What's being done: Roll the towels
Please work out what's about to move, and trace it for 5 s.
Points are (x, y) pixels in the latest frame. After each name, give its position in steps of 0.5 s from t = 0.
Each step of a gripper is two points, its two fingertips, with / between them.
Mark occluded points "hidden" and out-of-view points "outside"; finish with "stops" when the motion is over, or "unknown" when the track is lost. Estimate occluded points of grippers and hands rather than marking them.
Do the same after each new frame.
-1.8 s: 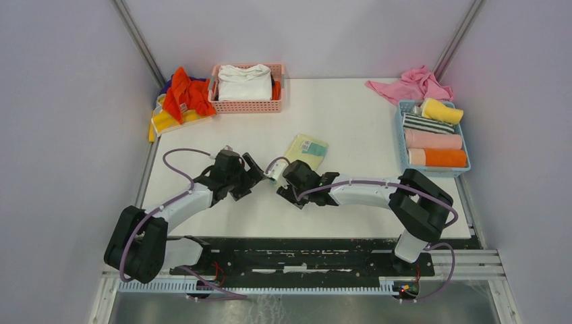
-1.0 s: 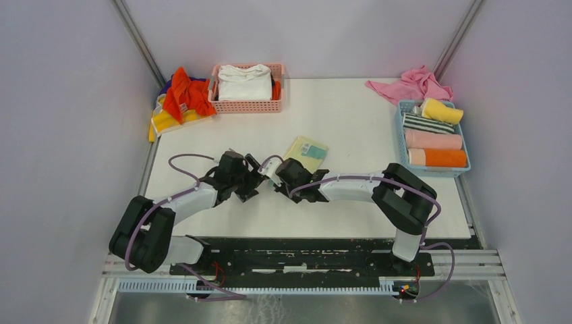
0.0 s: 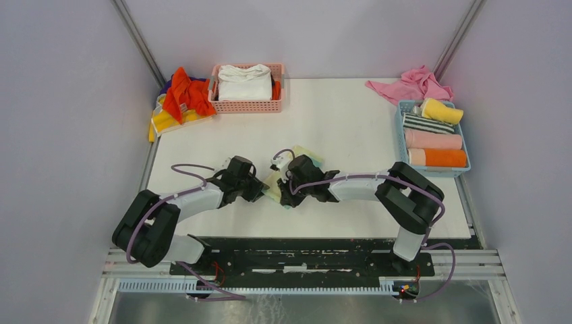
robot's left gripper: (264, 191)/(267, 186) (259, 192)/(260, 191) (240, 194)/(248, 182) (248, 200)/(257, 189) (259, 190)/(266, 183) (263, 186)/(268, 181) (264, 185)/(268, 180) (265, 185)/(269, 179) (266, 184)/(270, 178) (255, 189)/(264, 177) (249, 203)/(258, 189)
robot's right gripper: (281, 202)/(281, 202) (279, 200)/(279, 200) (278, 197)/(278, 197) (281, 198)/(281, 198) (281, 198)/(281, 198) (284, 190)/(288, 188) (279, 202)/(283, 197) (284, 198)/(288, 193) (284, 201)/(288, 194) (281, 203)/(281, 203) (280, 203)/(280, 203)

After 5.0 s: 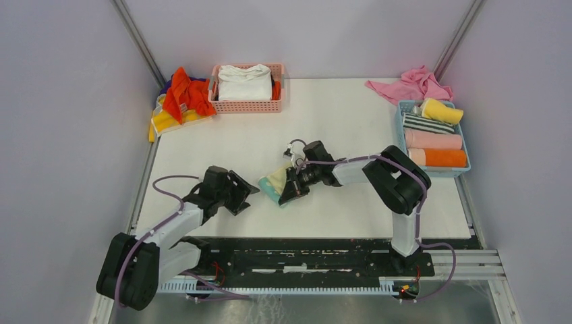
robot's left gripper: (249, 203)/(258, 189) (259, 195)/(267, 183) (270, 187)/(270, 187) (269, 190)/(269, 190) (269, 190)/(269, 190) (269, 191)/(269, 191) (255, 196)/(261, 184) (245, 200)/(254, 188) (253, 204)/(261, 192) (266, 193)/(271, 186) (270, 192)/(273, 186)
robot's right gripper: (280, 203)/(280, 203) (282, 206)/(282, 206) (288, 204)/(289, 203) (284, 208)/(290, 198) (280, 213)/(284, 203) (281, 206)/(283, 201) (278, 206)/(278, 206) (273, 208)/(273, 208) (280, 202)/(280, 202) (281, 202)/(281, 202) (289, 196)/(294, 194)

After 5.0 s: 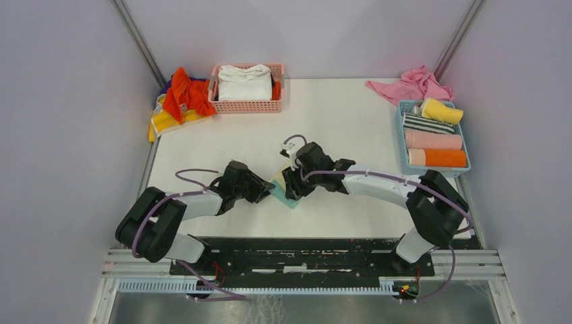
robot's left gripper: (270, 192)/(273, 186) (271, 192)/(274, 186) (271, 191)/(274, 186) (271, 191)/(275, 185) (267, 190)/(274, 180) (248, 190)/(257, 177) (253, 202)/(263, 190) (264, 195)/(272, 185) (268, 192)/(275, 183) (270, 191)/(278, 182) (267, 194)/(276, 183)
robot's right gripper: (286, 196)/(293, 191) (279, 206)/(284, 197) (284, 204)/(288, 195) (284, 201)/(289, 192) (288, 192)/(288, 192) (275, 203)/(275, 203) (279, 200)/(279, 200) (283, 199)/(283, 199) (288, 196)/(294, 191) (288, 199)/(296, 189) (288, 194)/(288, 194)

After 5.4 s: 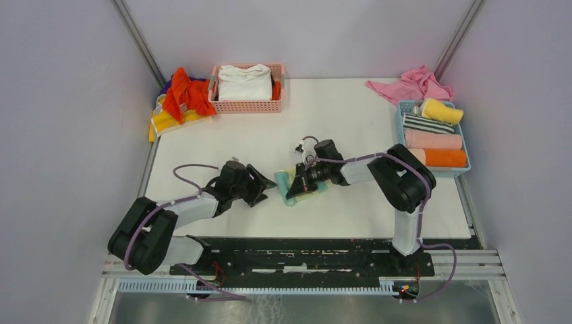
yellow and teal towel: (300, 185) (300, 185) (297, 185) (291, 189) (290, 187) (290, 186) (285, 188) (282, 190) (286, 190) (289, 190) (290, 190)
robot's left gripper: (267, 195)/(276, 184) (281, 185)/(289, 176) (278, 188)/(278, 188) (268, 194)/(268, 194) (267, 194)/(267, 194) (268, 194)/(268, 194) (261, 197)/(263, 195) (245, 194)/(253, 179) (255, 201)/(263, 187) (270, 197)/(274, 190) (271, 194)/(273, 192)
robot's right gripper: (288, 196)/(288, 196) (291, 198)/(291, 198) (292, 198)/(293, 198) (282, 212)/(287, 201) (280, 217)/(284, 206) (280, 211)/(283, 201) (282, 203)/(282, 203) (282, 206)/(282, 206) (287, 206)/(287, 206) (287, 207)/(287, 207) (290, 204)/(296, 199)

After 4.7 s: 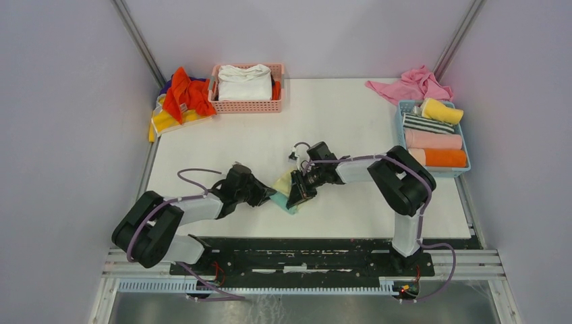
yellow and teal towel: (290, 191) (290, 190) (290, 189) (285, 188) (279, 192) (283, 188) (286, 188) (287, 188) (288, 188) stops
robot's left gripper: (273, 194)/(275, 192) (270, 195)/(272, 193) (270, 196)/(272, 193) (263, 200)/(265, 197) (250, 200)/(258, 186) (256, 203)/(265, 190) (266, 198)/(275, 185) (270, 195)/(276, 186) (272, 193)/(275, 189) stops
robot's right gripper: (288, 206)/(289, 206) (285, 206)/(293, 197) (283, 214)/(289, 204) (285, 205)/(285, 205) (284, 205)/(284, 205) (287, 203)/(287, 203) (290, 202)/(290, 202) (291, 203)/(291, 203) (293, 198)/(297, 197) stops

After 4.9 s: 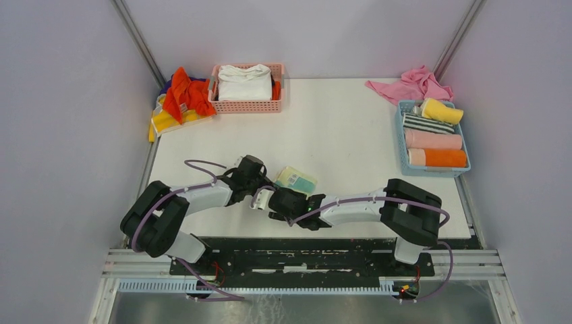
yellow and teal towel: (293, 187) (285, 190) (282, 190) (283, 191) (286, 190) (288, 190) (287, 190) (284, 190) (280, 190) stops
robot's left gripper: (276, 192)/(279, 188) (267, 197)/(271, 191) (249, 197)/(258, 183) (258, 199)/(268, 186) (267, 193)/(275, 182) (273, 189)/(277, 183) (272, 189)/(277, 183) (272, 190)/(277, 183) (255, 194)/(266, 181) (260, 195)/(270, 183) (268, 190)/(275, 180)
robot's right gripper: (289, 208)/(292, 196) (285, 202)/(285, 202) (280, 202)/(280, 202) (286, 199)/(286, 199) (288, 198)/(288, 198) (291, 194)/(298, 190) (285, 208)/(291, 195) (291, 200)/(292, 197) (287, 198)/(287, 198) stops

